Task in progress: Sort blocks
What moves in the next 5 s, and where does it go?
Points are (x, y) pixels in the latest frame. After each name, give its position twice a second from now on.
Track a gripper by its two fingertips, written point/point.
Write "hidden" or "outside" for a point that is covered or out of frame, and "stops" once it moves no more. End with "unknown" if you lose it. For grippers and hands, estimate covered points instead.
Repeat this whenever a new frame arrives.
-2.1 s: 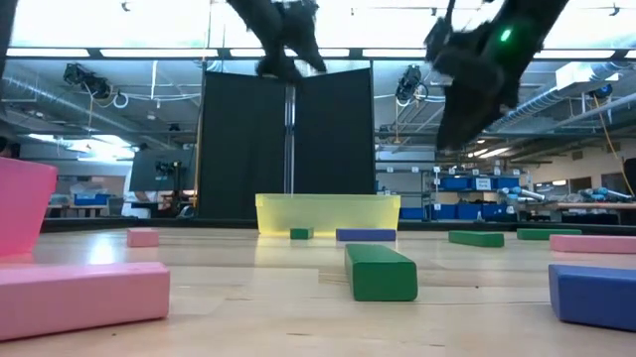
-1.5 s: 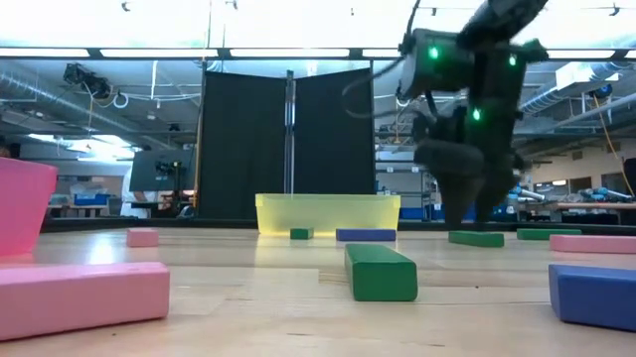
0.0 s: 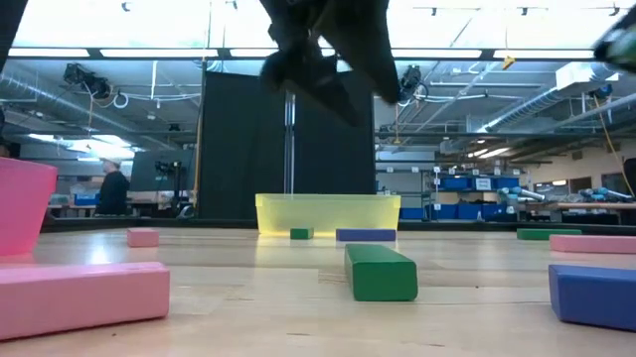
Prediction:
green block: (380, 272) (380, 272) (399, 273) (418, 275) (439, 277) (466, 280) (471, 281) (471, 281) (469, 280) stops
robot's left gripper: (361, 116)/(397, 92) (334, 155)/(378, 127) (334, 197)/(422, 145) (352, 274)/(456, 235) (398, 278)/(449, 262) (404, 252)/(508, 215) (412, 261)/(529, 221) (398, 298)/(506, 277) (401, 281)/(492, 264) (455, 172)/(532, 141) (443, 221)/(526, 207)

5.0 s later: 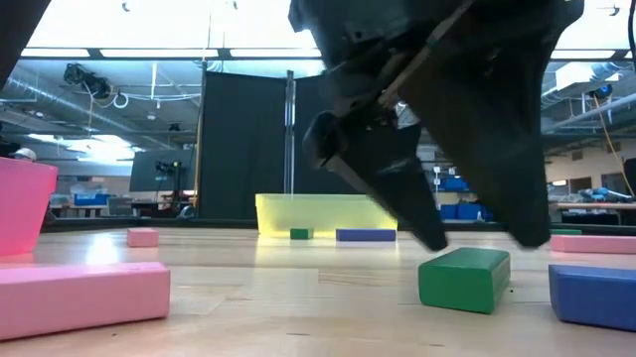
green block: (465, 279) (465, 279) (442, 270) (488, 217) (558, 142) hidden hidden hidden hidden hidden hidden
blue block: (598, 297) (609, 301) (620, 255) hidden hidden hidden hidden hidden hidden hidden hidden
robot's left gripper: (443, 221)/(526, 207) (440, 262)/(549, 258) (400, 269)/(464, 281) (406, 275)/(427, 281) outside outside outside outside outside outside (288, 8)/outside

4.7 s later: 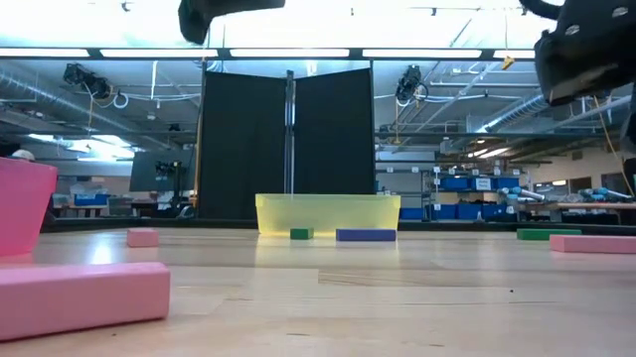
pink block: (142, 237) (142, 237) (142, 237) (142, 237) (142, 237) (142, 237) (142, 237) (142, 237) (142, 237) (145, 237) (162, 238)
robot's left gripper: outside (292, 8)/outside (297, 10)/outside (297, 8)/outside (298, 3)/outside (298, 2)/outside (265, 16)/(271, 0) (227, 116)/(235, 106) (197, 169)/(186, 171) (182, 211)/(146, 216) (159, 246)/(125, 250)
robot's right gripper: outside outside outside outside outside outside/(629, 266) (361, 147)/(361, 146) (328, 141)/(334, 141) (324, 118)/(334, 127) (334, 11)/(337, 28) outside

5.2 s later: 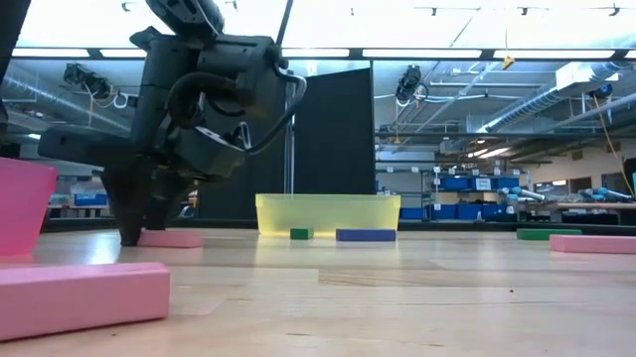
pink block: (165, 238) (214, 138) (6, 18) hidden hidden hidden hidden hidden hidden hidden hidden
blue block: (366, 235) (366, 235) (366, 235) (366, 235) (366, 235) (366, 235) (366, 235) (350, 113) hidden hidden hidden
robot's left gripper: (159, 249)/(139, 252) (200, 155)/(190, 153) outside outside outside outside (245, 26)/(261, 3) (231, 100)/(244, 83) (215, 169)/(213, 144) (155, 216)/(91, 141) (102, 284)/(4, 248)
robot's right gripper: outside outside outside/(374, 21) (369, 43)/(361, 69) (353, 160)/(351, 164) (361, 236)/(362, 229) (365, 238)/(364, 235) (345, 115)/(350, 114) (336, 133)/(351, 139) (344, 53)/(355, 67) outside

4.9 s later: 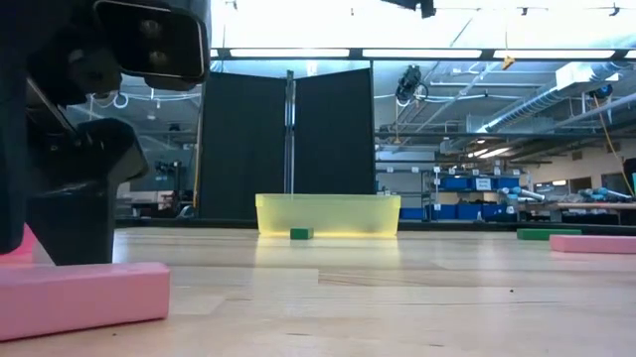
pink block: (78, 299) (78, 299) (99, 245) (134, 155) hidden hidden hidden hidden hidden hidden hidden
green block: (549, 234) (549, 234) (549, 234) (549, 234) (549, 234) (549, 234) (549, 234) (549, 234) (546, 234) (546, 177) hidden
robot's left gripper: (103, 284)/(9, 249) (88, 327)/outside (78, 336)/outside (121, 240)/(107, 244) outside outside outside (186, 17)/outside (236, 31)/(256, 19) (267, 63)/(290, 55) (277, 157)/(301, 160)
robot's right gripper: outside/(371, 0) outside outside outside (431, 74)/(434, 85) (487, 158)/(495, 159) (531, 205)/(539, 204) (538, 241)/(546, 232) (542, 245)/(546, 242) (517, 195)/(521, 195) outside/(633, 109)

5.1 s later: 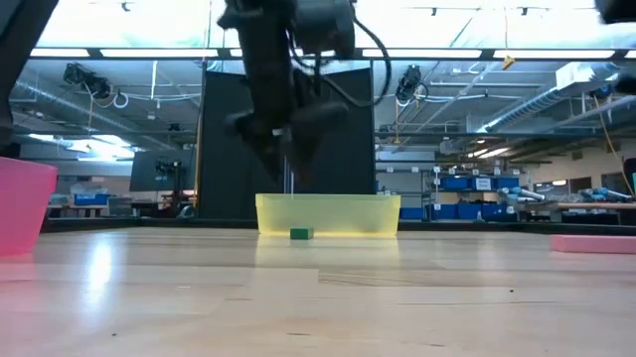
green block: (301, 233) (301, 233) (301, 233) (336, 218) (371, 202) hidden hidden hidden hidden hidden hidden
robot's left gripper: (282, 176)/(307, 179) (279, 193)/(307, 197) (288, 204)/(327, 205) (293, 237)/(326, 241) (317, 232)/(329, 233) (500, 78)/(519, 64) outside outside outside outside outside
robot's right gripper: outside outside outside outside outside outside outside outside outside (588, 61)/(552, 89) (563, 194)/(535, 196)

